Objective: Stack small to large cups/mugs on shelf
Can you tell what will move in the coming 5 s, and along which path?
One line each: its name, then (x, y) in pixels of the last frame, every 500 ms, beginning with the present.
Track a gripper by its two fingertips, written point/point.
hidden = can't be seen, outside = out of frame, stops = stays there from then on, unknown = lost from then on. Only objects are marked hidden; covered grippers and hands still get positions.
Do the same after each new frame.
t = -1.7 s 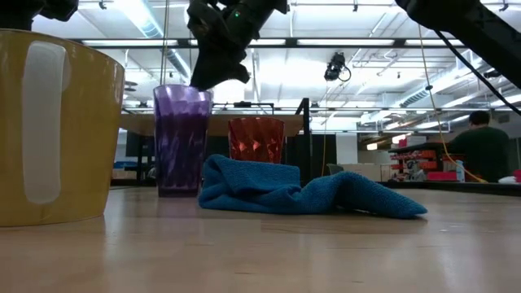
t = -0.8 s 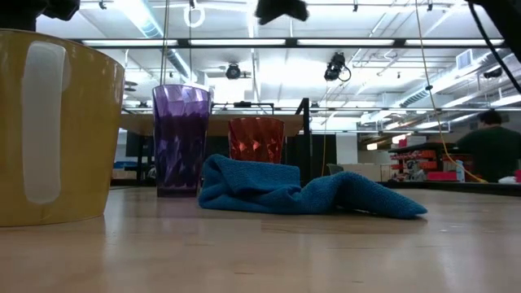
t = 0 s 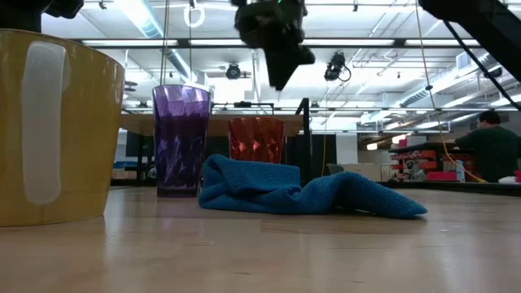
robot's left gripper: (35, 45)/(37, 42) (35, 45)/(37, 42) (35, 45)/(37, 42) (35, 44)/(37, 40) (35, 43)/(38, 40) (35, 43)/(38, 40) (36, 42)/(39, 38) (43, 44)/(45, 40) (48, 45)/(50, 41) stops
robot's right gripper: (275, 88)/(280, 92) (276, 97)/(281, 100) (279, 114)/(286, 117) (272, 122)/(279, 125) (274, 131)/(281, 133) (273, 130)/(280, 133) (282, 107)/(290, 110) (313, 89)/(322, 93) (286, 107)/(297, 112) (283, 119)/(294, 123) (279, 120)/(289, 125)

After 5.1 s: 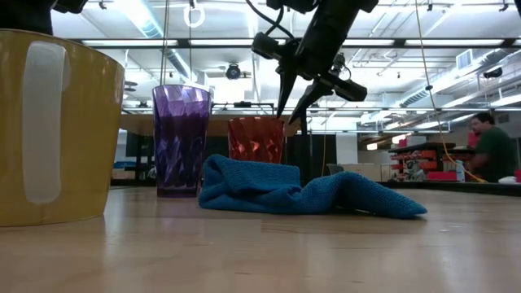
red faceted plastic cup: (256, 155) (247, 154) (248, 152) (244, 146) (248, 109) (278, 42) (268, 41) (271, 49) (259, 74) (263, 84) (270, 88)
robot's left gripper: (50, 45)/(52, 41) (50, 45)/(52, 41) (51, 45)/(53, 41) (51, 45)/(53, 41) (55, 45)/(56, 42) (55, 45)/(56, 42) (55, 44)/(56, 43) (62, 46)/(63, 44) (70, 50)/(71, 49) stops
robot's right gripper: (279, 120)/(289, 125) (269, 131)/(279, 136) (271, 134)/(280, 138) (273, 135)/(275, 135) (278, 115)/(278, 115) (298, 38)/(298, 38) (291, 36)/(291, 36) (292, 48)/(292, 48) (273, 72)/(274, 72) (284, 79)/(284, 79) (285, 79)/(285, 79)

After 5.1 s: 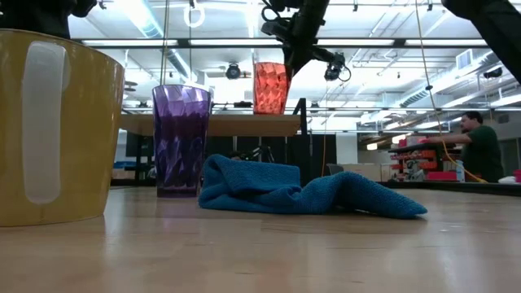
robot's left gripper: (70, 49)/(70, 49) (70, 49)/(70, 49) (70, 50)/(71, 49) (70, 50)/(71, 48) (70, 49)/(71, 49) (70, 50)/(70, 48) (70, 49)/(71, 47) (70, 49)/(72, 47) (70, 49)/(72, 46) (70, 49)/(72, 47) (75, 41)/(76, 40)
robot's right gripper: (286, 79)/(286, 79) (286, 79)/(287, 80) (285, 79)/(287, 80) (283, 78)/(284, 79) (282, 78)/(285, 79) (280, 77)/(285, 79) (278, 77)/(283, 79) (277, 83)/(283, 86) (284, 72)/(291, 75) (295, 42)/(300, 46) (306, 43)/(311, 46)

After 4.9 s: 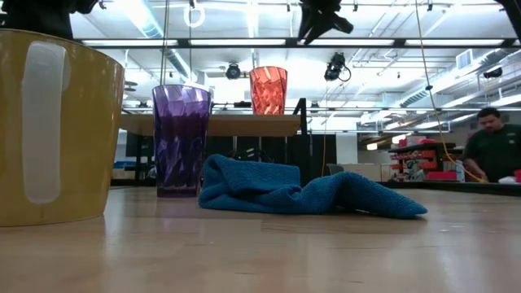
yellow mug with white handle: (57, 128) (57, 128) (57, 128) (57, 128) (57, 128) (59, 115) (61, 102) (63, 91) hidden (191, 27) (192, 42)
robot's left gripper: (73, 46)/(74, 45) (56, 1)/outside (31, 36)/(38, 25) (43, 48)/(57, 25) (37, 76)/(49, 57) (41, 81)/(54, 64) (46, 73)/(47, 72) (58, 3)/(58, 1) outside outside (182, 47)/(183, 46)
robot's right gripper: (298, 40)/(304, 44) (330, 18)/(334, 23) (403, 37)/(407, 41) (445, 69)/(448, 71) (437, 70)/(440, 72) (436, 70)/(439, 71) (434, 69)/(436, 71) stops

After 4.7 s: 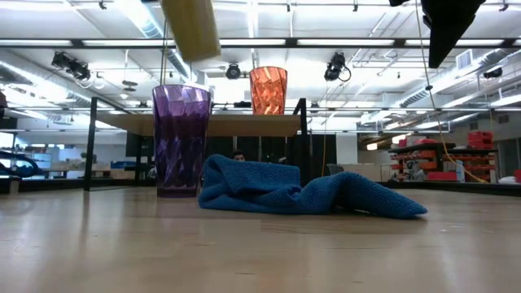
yellow mug with white handle: (191, 27) (193, 51) (195, 76) (204, 77) (212, 77) (212, 79) (211, 82) (211, 82) (212, 85) (210, 86) (202, 87)
robot's left gripper: (182, 16)/(182, 16) (183, 55)/(183, 55) (193, 66)/(193, 66) (205, 67)/(205, 67) (209, 70)/(209, 70) (209, 72)/(209, 72) (205, 76)/(206, 75) (207, 75)/(207, 74) (207, 77)/(207, 76) (205, 78)/(205, 78) (197, 86)/(198, 86)
robot's right gripper: (432, 69)/(433, 70) (425, 69)/(427, 71) (409, 73)/(412, 74) (405, 73)/(408, 74) (402, 72)/(406, 74) (401, 71)/(405, 74) (395, 70)/(400, 72) stops

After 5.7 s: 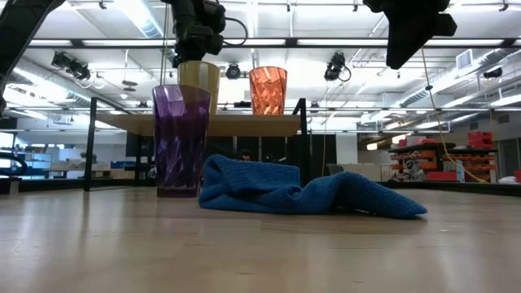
yellow mug with white handle: (199, 89) (199, 89) (204, 88) (214, 87) (216, 88) (216, 89) stops
robot's left gripper: (195, 87)/(196, 84) (202, 87)/(204, 84) (211, 84)/(212, 81) (217, 81)/(217, 80) (211, 85)/(211, 84) (209, 85)/(210, 82) (215, 57)/(219, 51) (231, 37)/(233, 31) (239, 67)/(240, 65) (234, 73)/(235, 72) (234, 72)/(235, 71)

